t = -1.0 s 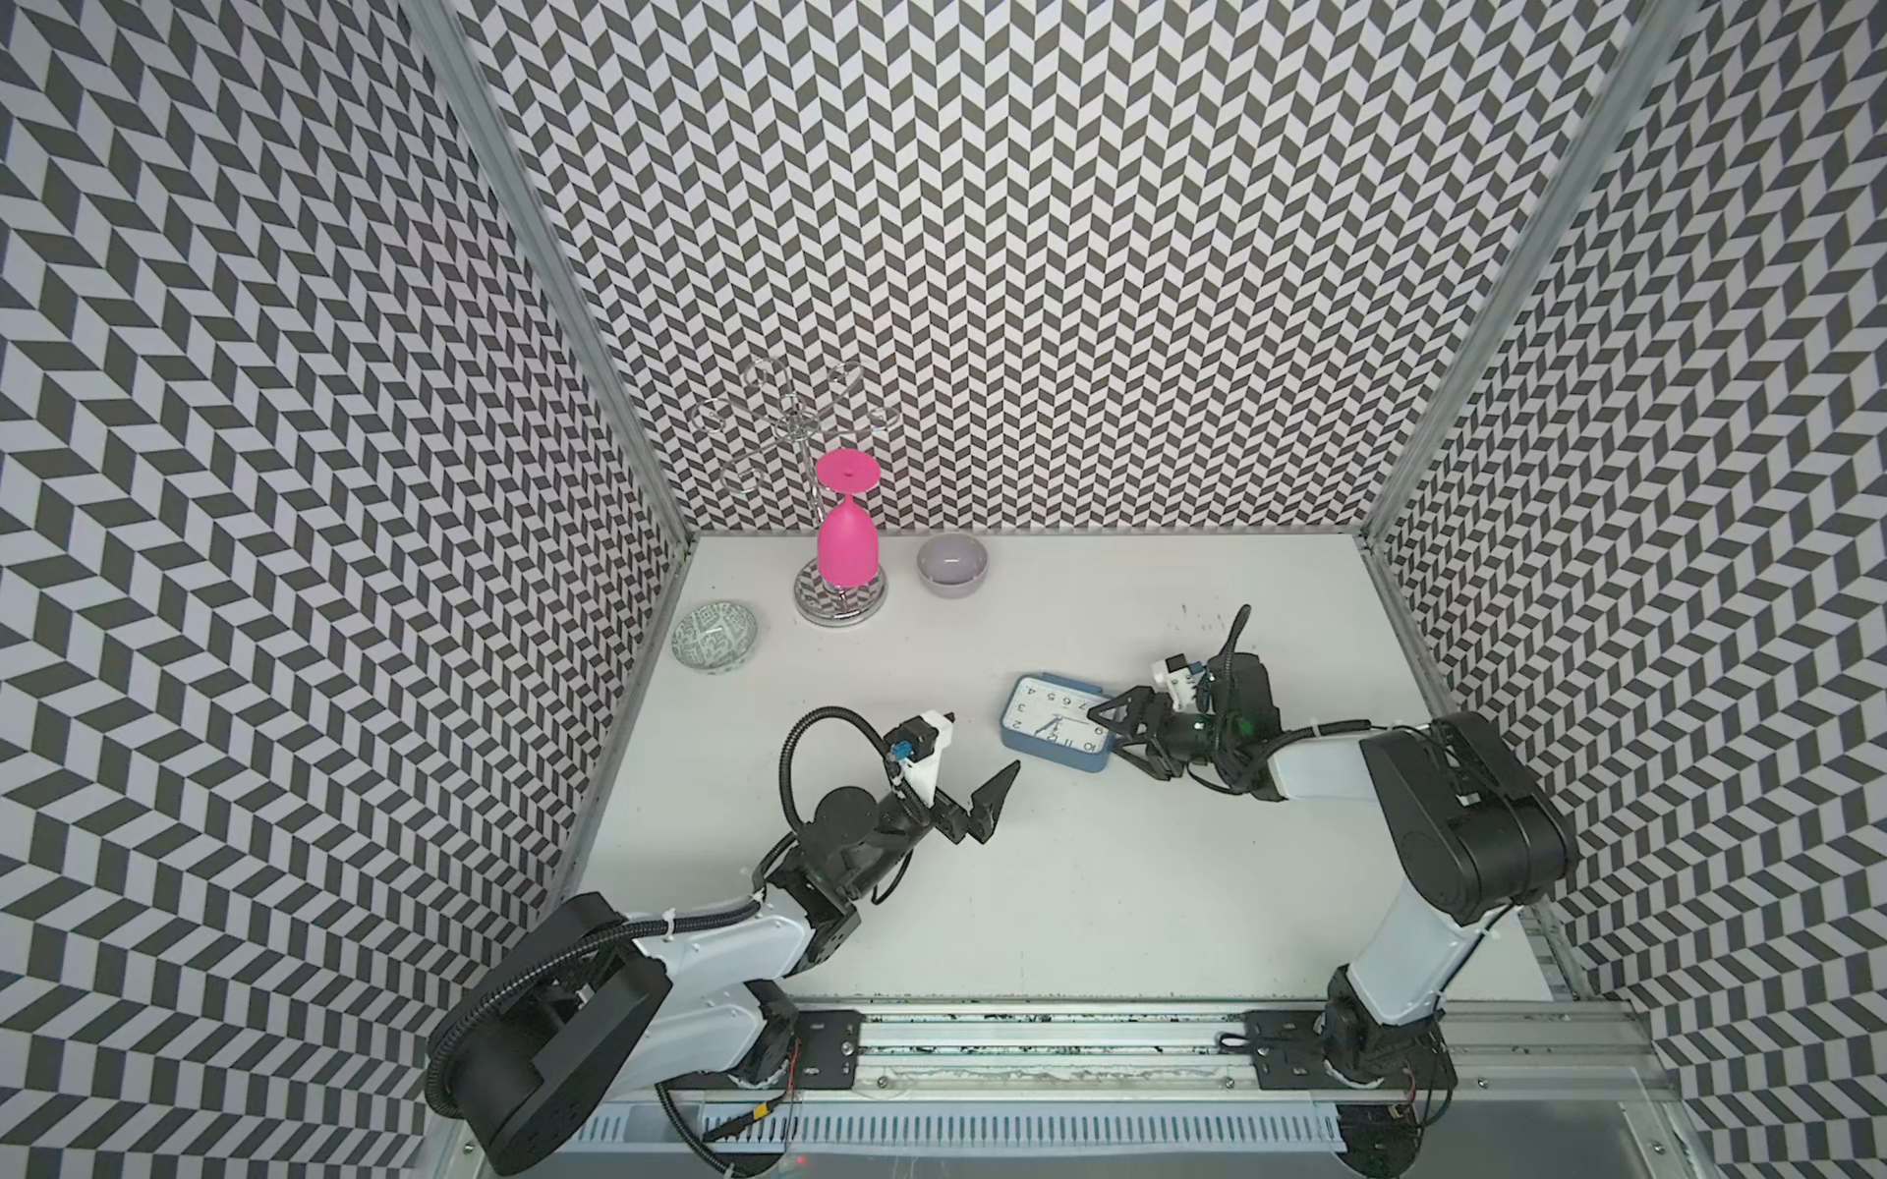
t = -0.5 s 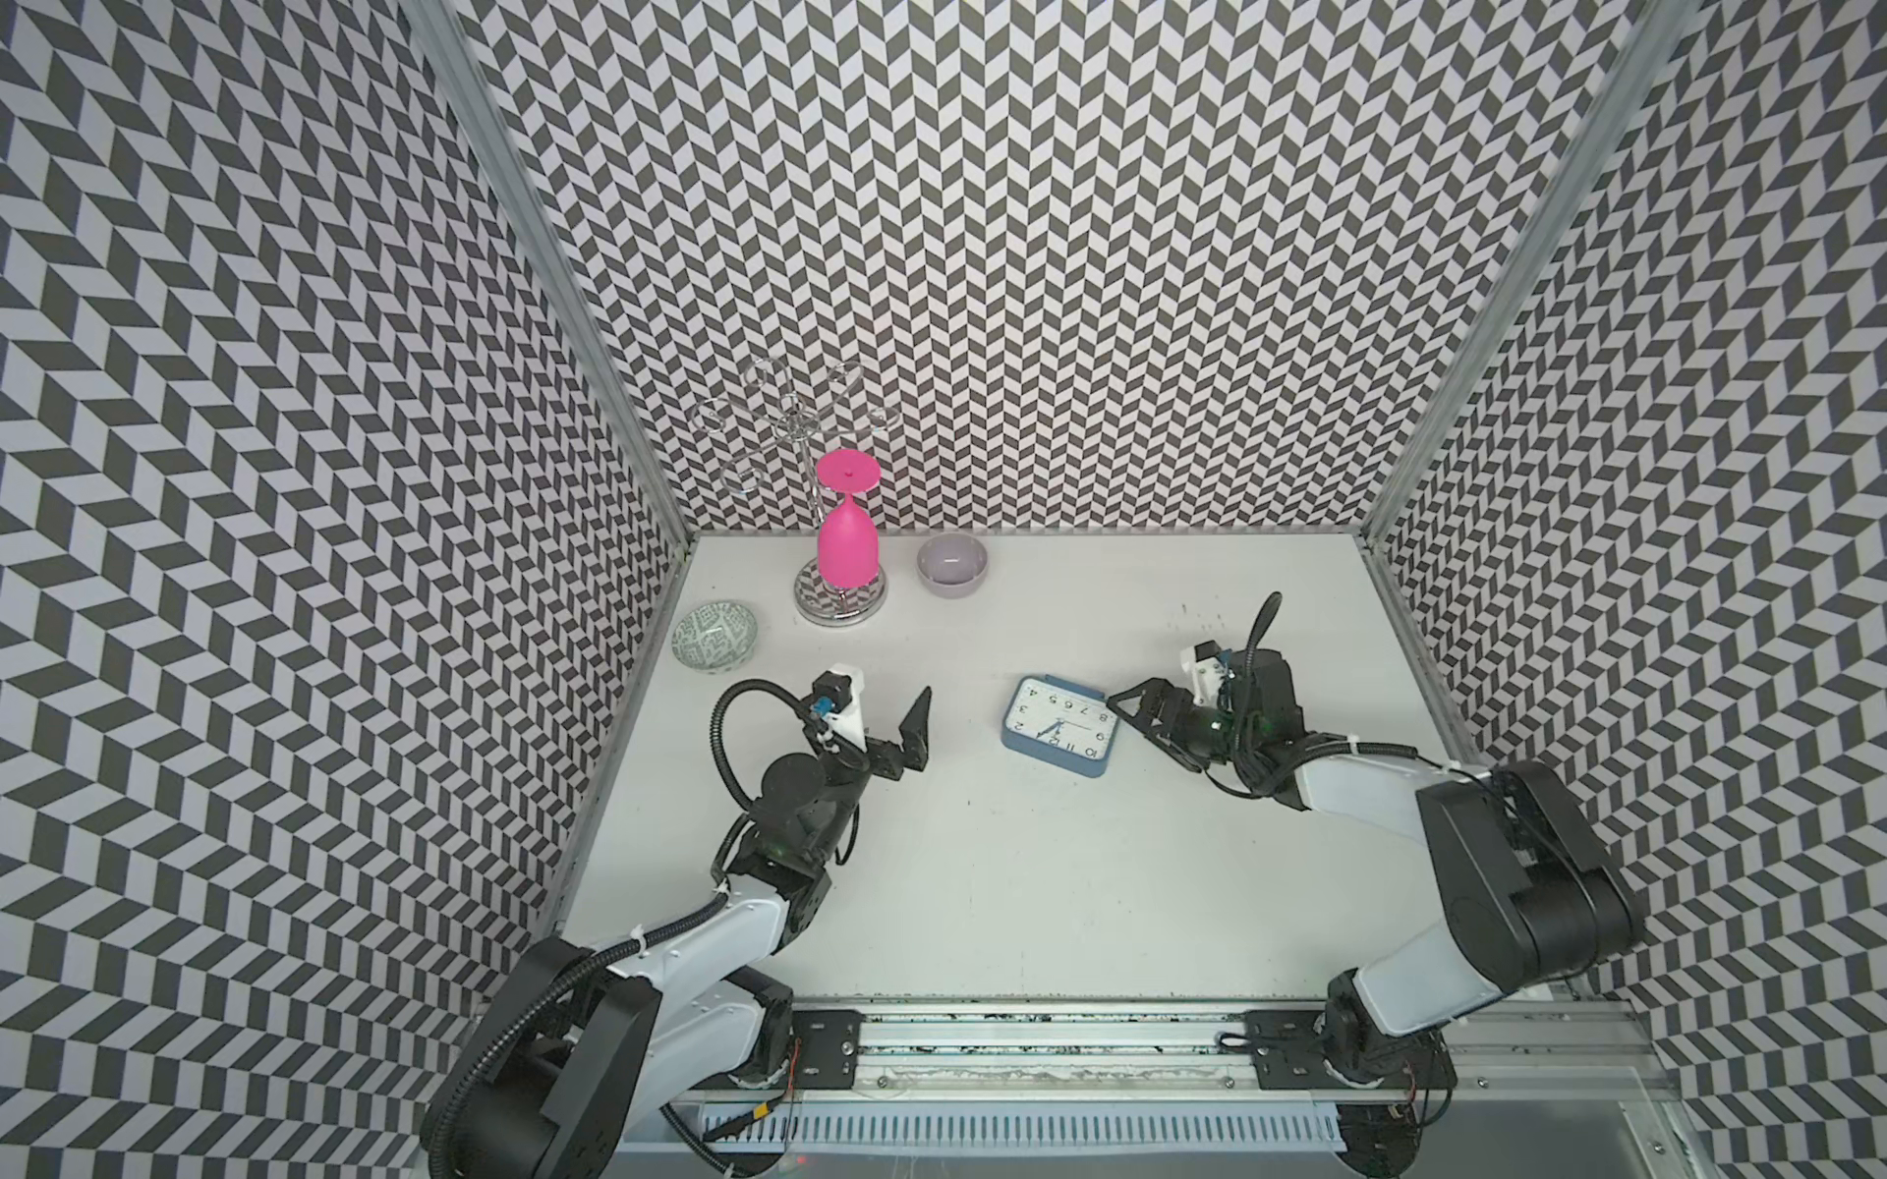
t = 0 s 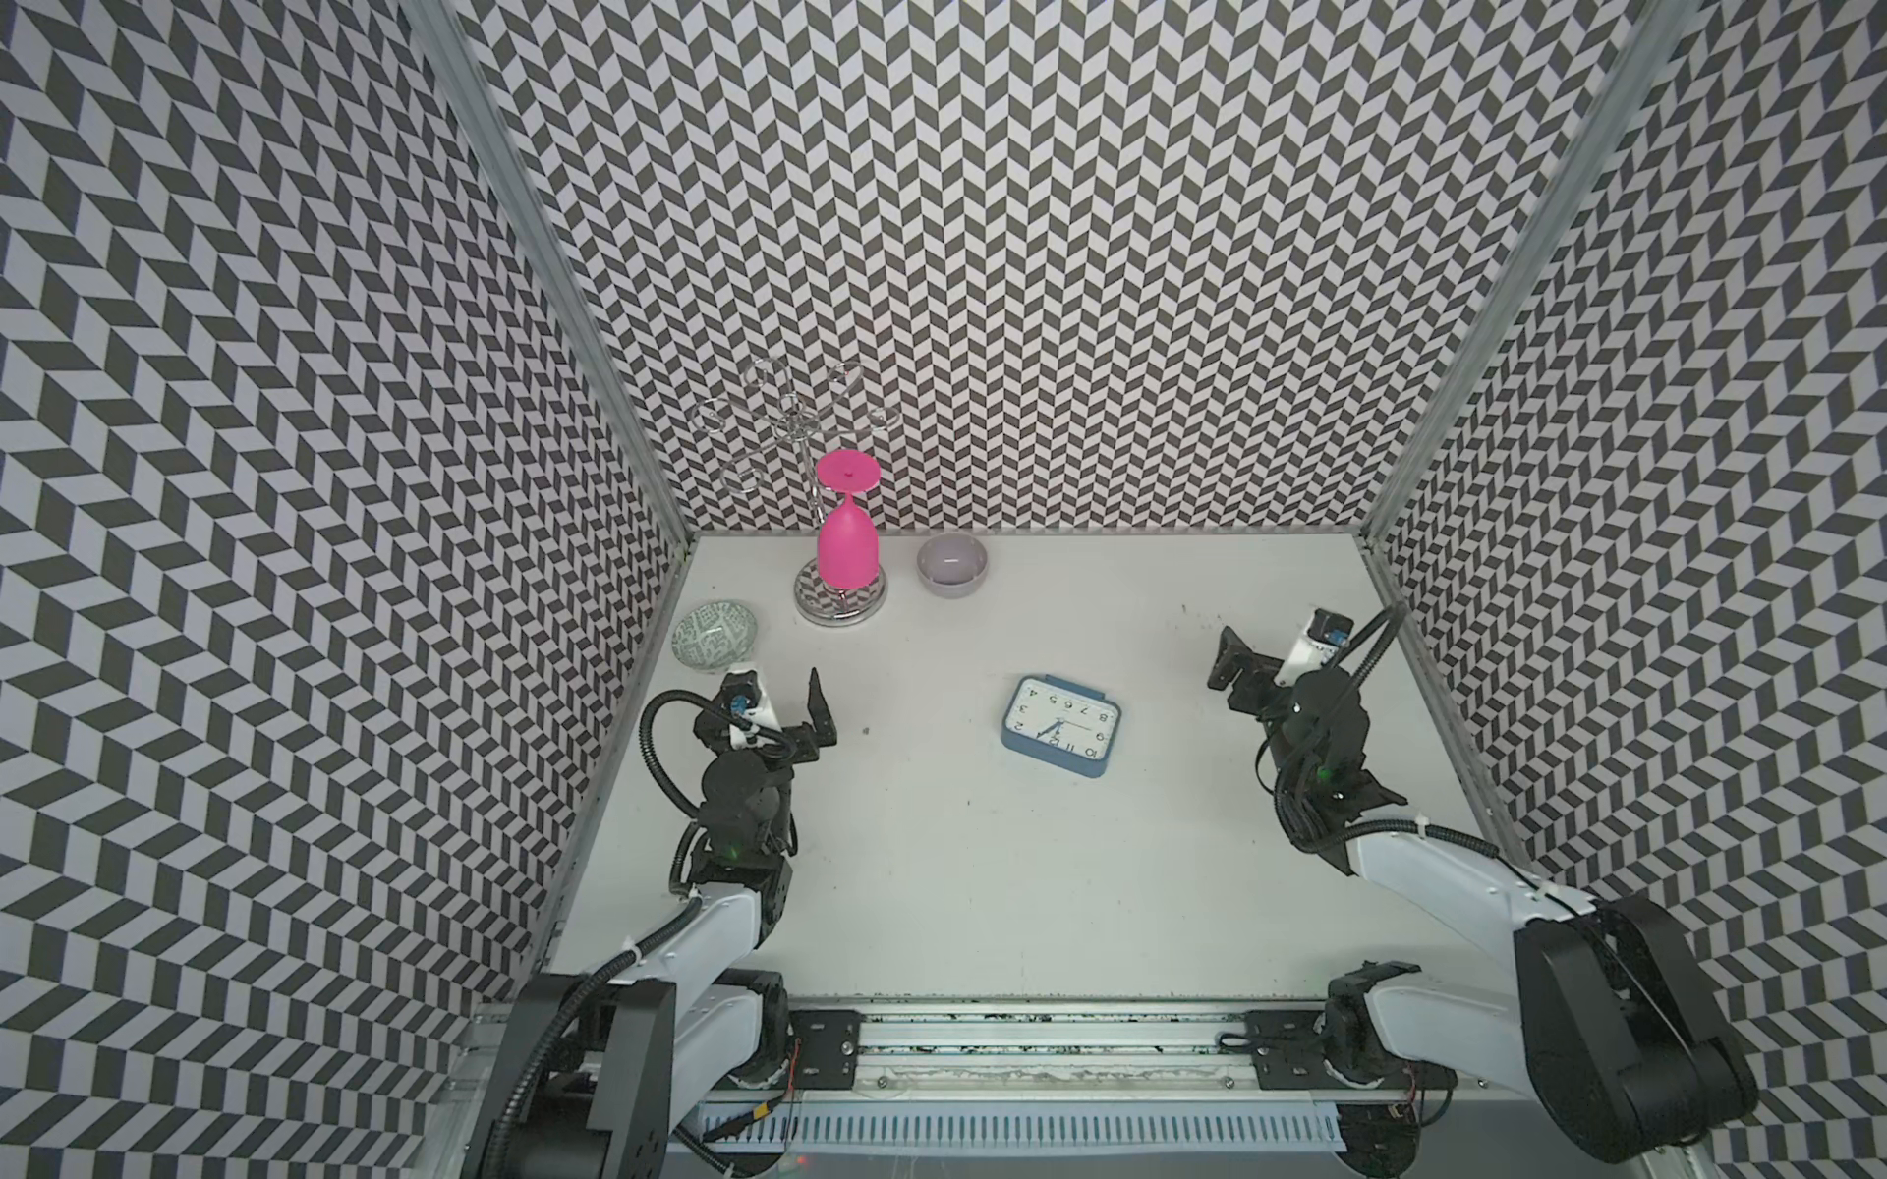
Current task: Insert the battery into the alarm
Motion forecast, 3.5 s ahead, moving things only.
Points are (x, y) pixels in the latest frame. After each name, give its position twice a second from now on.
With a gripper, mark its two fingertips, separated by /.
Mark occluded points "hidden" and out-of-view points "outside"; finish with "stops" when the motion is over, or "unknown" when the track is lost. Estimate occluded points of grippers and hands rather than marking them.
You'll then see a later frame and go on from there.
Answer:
robot's right gripper: (1227, 630)/(1300, 648) (1268, 688)/(1346, 705) (1270, 668)/(1348, 685) (1270, 667)/(1348, 684) (1277, 688)/(1355, 705) (1278, 664)/(1356, 683) stops

